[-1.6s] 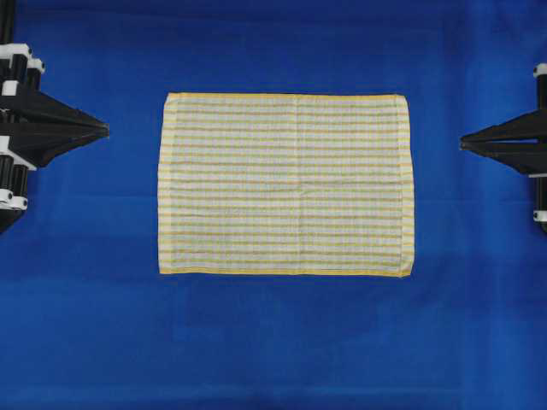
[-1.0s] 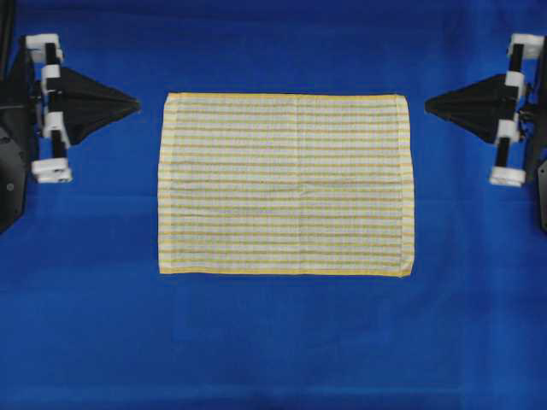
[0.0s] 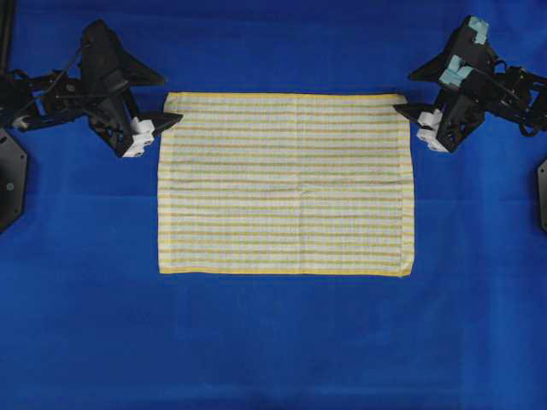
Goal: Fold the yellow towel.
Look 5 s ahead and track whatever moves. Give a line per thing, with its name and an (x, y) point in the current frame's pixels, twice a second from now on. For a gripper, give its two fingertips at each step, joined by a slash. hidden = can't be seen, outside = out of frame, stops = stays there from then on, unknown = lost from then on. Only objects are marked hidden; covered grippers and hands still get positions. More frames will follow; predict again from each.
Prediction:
yellow checked towel: (286, 184) (286, 180) (286, 175) (285, 174) (285, 178) (285, 193) (285, 213) (284, 216) (284, 218) stops
robot's left gripper: (161, 78)/(181, 120) (171, 83)/(186, 113) (179, 100)/(181, 104) (180, 91)/(182, 95) (182, 102)/(183, 106) (179, 155)/(180, 160) (170, 203)/(169, 208) (166, 217)/(166, 222) (175, 212)/(173, 233) (176, 194)/(172, 237) (181, 168)/(184, 207)
robot's right gripper: (393, 106)/(416, 73) (396, 101)/(409, 83) (399, 95)/(403, 89) (398, 80)/(403, 73) (402, 92)/(406, 85) (408, 146)/(410, 139) (415, 198)/(416, 190) (409, 214)/(410, 206) (403, 224)/(405, 210) (403, 233)/(407, 187) (392, 195)/(405, 156)

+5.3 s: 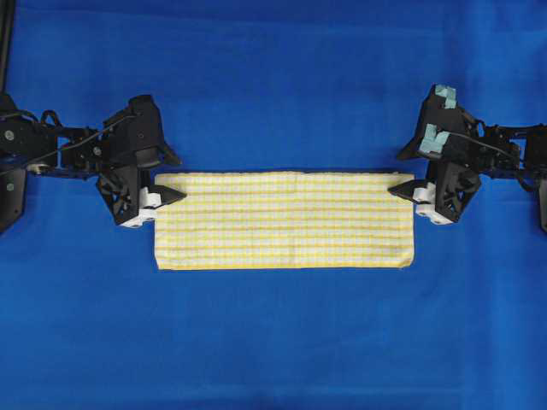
yellow checked towel: (284, 220) (284, 220) (284, 209) (289, 172) (291, 153) (311, 141) (341, 137) (356, 134) (342, 137) (329, 148) (315, 149)
robot's left gripper: (176, 160)/(182, 198) (175, 173)/(178, 188) (176, 173)/(176, 178) (171, 155)/(172, 160) (180, 186)/(180, 191) (239, 214)/(239, 220) (334, 234)/(334, 239) (371, 239)/(371, 245) (353, 244)/(353, 249) (317, 245)/(317, 250) (299, 244)/(299, 253)
robot's right gripper: (386, 191)/(402, 154) (392, 182)/(396, 169) (397, 169)/(399, 163) (419, 143)/(421, 137) (418, 87)/(421, 81) (392, 30)/(396, 25) outside outside (351, 9)/(356, 5) (321, 11)/(325, 6) (298, 17)/(302, 12)

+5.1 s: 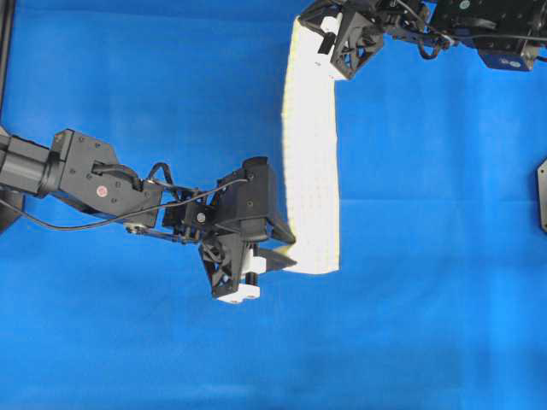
yellow checked towel: (311, 149) (303, 151) (294, 153) (289, 154) (289, 154) (289, 154) (289, 151) (290, 145) (290, 150) (290, 169) (289, 189)
robot's left gripper: (296, 238)/(297, 263) (283, 231)/(283, 267) (234, 151)/(241, 186) (224, 65)/(244, 108) (237, 24)/(265, 61) (242, 22)/(270, 54) (260, 40)/(262, 42) (260, 27)/(263, 30) (263, 27)/(265, 30) (257, 104)/(259, 107) (254, 183)/(255, 188)
robot's right gripper: (298, 17)/(302, 12) (282, 48)/(306, 8) (308, 41)/(334, 3) (320, 49)/(348, 13) (318, 48)/(349, 22) (309, 51)/(340, 27) (318, 40)/(324, 36) (318, 32)/(324, 28) (324, 32)/(329, 28) (326, 93)/(330, 87) (320, 163)/(323, 157)

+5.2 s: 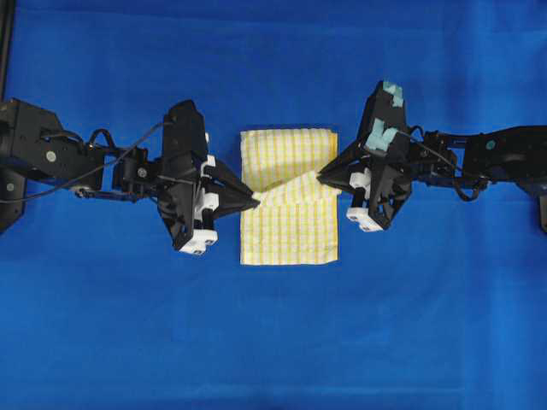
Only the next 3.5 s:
robot's left gripper: (256, 200)/(257, 204) (253, 217)/(253, 221) (251, 227)/(251, 232) (248, 214)/(249, 248) (235, 196)/(236, 233) (185, 160)/(181, 203) (100, 137)/(93, 184) (89, 155)/(80, 199)
robot's right gripper: (319, 178)/(323, 171) (320, 196)/(323, 189) (317, 216)/(320, 209) (314, 221)/(320, 204) (306, 234)/(320, 192) (380, 186)/(383, 131) (476, 171)/(476, 111) (480, 181)/(481, 127)

